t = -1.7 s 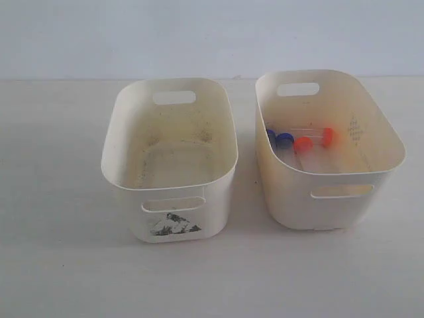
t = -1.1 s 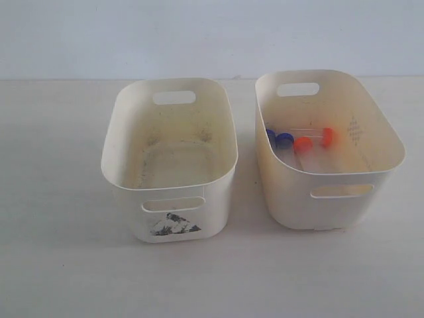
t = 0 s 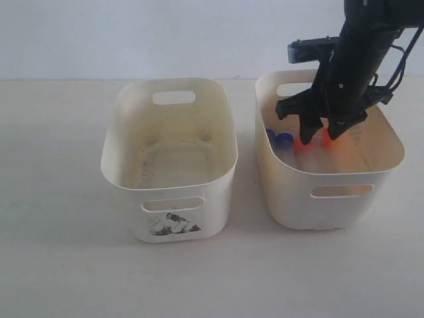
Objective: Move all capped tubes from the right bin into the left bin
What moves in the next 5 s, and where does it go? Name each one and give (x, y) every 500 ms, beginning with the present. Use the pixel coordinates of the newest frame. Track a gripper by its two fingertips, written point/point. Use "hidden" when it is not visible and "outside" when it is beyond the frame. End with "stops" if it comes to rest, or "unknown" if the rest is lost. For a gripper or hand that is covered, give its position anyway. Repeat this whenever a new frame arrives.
blue-capped tube: (288, 156) (290, 157) (291, 157) (292, 160) (296, 152) (287, 106) (204, 76) (150, 166) (148, 178) stops
orange-capped tube: (309, 160) (312, 160) (316, 160) (319, 159) stops
orange-capped tube: (305, 136) hidden hidden hidden hidden (296, 136) (296, 136) (296, 136) (296, 136) (296, 136) hidden
cream bin with checker mark: (327, 150) (329, 150) (331, 150) (317, 151) stops
robot's right gripper: (301, 138)/(329, 133) (299, 159)/(327, 156) (294, 165)/(321, 162) (276, 169)/(302, 169) (281, 175)/(298, 174) (287, 106)/(307, 106) (169, 55)/(191, 62) (141, 111)/(175, 116) (287, 98)/(307, 93) (309, 144)/(336, 133) (305, 167)/(334, 153)

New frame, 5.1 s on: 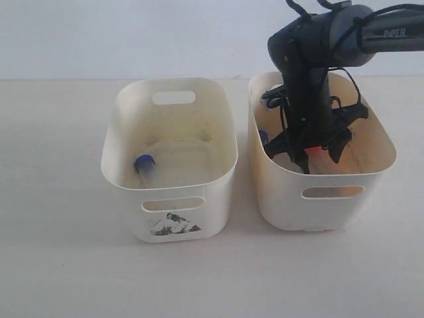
orange-capped tube: (321, 160) (321, 160) (321, 160) (321, 158) (321, 158) (320, 137) (301, 106) (212, 61) (172, 126) (211, 180) (211, 180)
robot's right gripper: (306, 172)/(334, 159) (308, 176)/(336, 162) (312, 174)/(331, 163) (312, 173)/(339, 153) (305, 173)/(333, 155) (316, 174)/(332, 163) (302, 99)/(321, 91) (177, 41)/(202, 43) (138, 109)/(171, 108) (277, 92)/(300, 74) (305, 139)/(307, 116)

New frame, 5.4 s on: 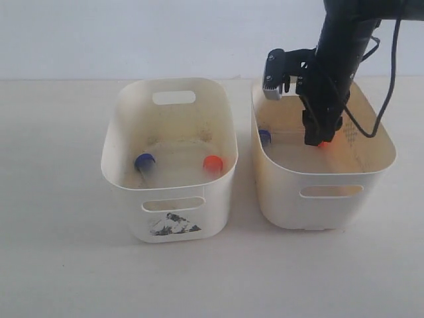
orange-capped tube: (299, 136) (299, 136) (299, 136) (299, 136) (300, 137) (301, 138) (299, 139) hidden hidden hidden (316, 100)
cream bin with checker mark: (321, 150) (321, 150) (321, 150) (321, 149) (325, 146) (334, 144) (338, 147) (339, 145) (340, 144) (336, 147) (333, 148)
robot's right gripper: (309, 142)/(309, 119) (310, 142)/(309, 120) (313, 146)/(310, 123) (309, 152)/(308, 130) (313, 151)/(311, 131) (317, 147)/(317, 147) (320, 125)/(320, 125) (315, 144)/(311, 116) (309, 147)/(306, 129) (313, 151)/(319, 138) (323, 107)/(340, 96)

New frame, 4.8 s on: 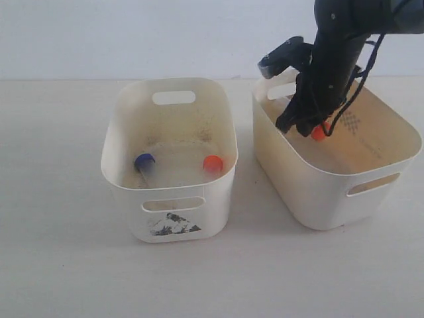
orange-capped tube: (310, 125) (326, 64) (203, 116) (190, 183) (195, 188) stops
cream bin with checker mark: (333, 148) (333, 148) (333, 148) (333, 148) (333, 148) (333, 148) (329, 150) (325, 152) (321, 154) (318, 155) (318, 155)
robot's right gripper: (302, 131)/(315, 120) (296, 68)/(318, 63) (157, 118)/(181, 116) (189, 89)/(215, 89) (298, 81)/(322, 73) (310, 145)/(334, 142) (276, 148)/(301, 154) (257, 137)/(281, 147) (257, 117)/(289, 125) (248, 140)/(277, 147) (247, 145)/(275, 153)

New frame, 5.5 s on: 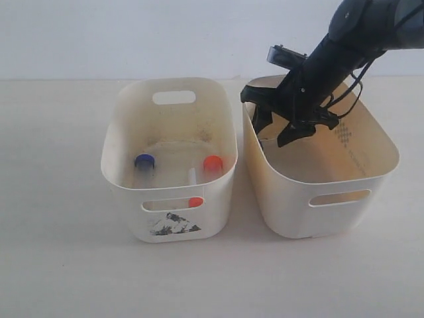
orange-capped tube: (195, 188) (195, 188) (195, 188) (195, 188) (195, 188) (195, 188) (195, 188) (195, 188) (176, 188) (166, 188) (168, 188)
blue-capped tube: (266, 160) hidden hidden hidden hidden hidden hidden hidden hidden (300, 144) (302, 76)
cream bin with checker mark: (317, 156) (316, 155) (315, 155) (315, 155) (310, 154) (310, 153) (311, 151) (311, 150) (311, 147) (313, 147) (315, 145)
robot's right gripper: (248, 134)/(277, 142) (259, 137)/(288, 145) (253, 150)/(280, 159) (251, 160)/(278, 168) (251, 162)/(279, 169) (261, 155)/(291, 162) (274, 140)/(304, 143) (249, 149)/(278, 157) (259, 159)/(288, 163) (288, 142)/(306, 145) (300, 52)/(321, 57)

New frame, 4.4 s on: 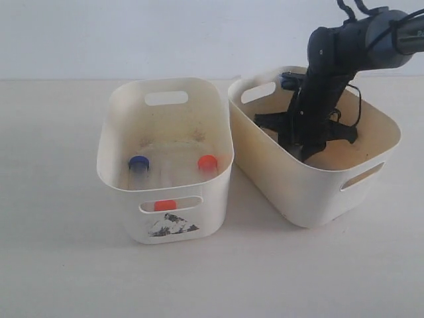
orange-capped tube: (166, 188) (166, 188) (173, 188) (179, 187) (159, 189) (154, 189) stops
blue-capped tube: (295, 161) (319, 76) (235, 77) (181, 113) (188, 161) hidden (190, 168) stops
robot's right gripper: (283, 154)/(301, 157) (301, 66)/(322, 70) (220, 41)/(242, 50) (157, 90)/(181, 95) (178, 108)/(183, 108) (179, 141)/(181, 140) (185, 302)/(188, 299) (237, 188)/(239, 187) outside outside outside

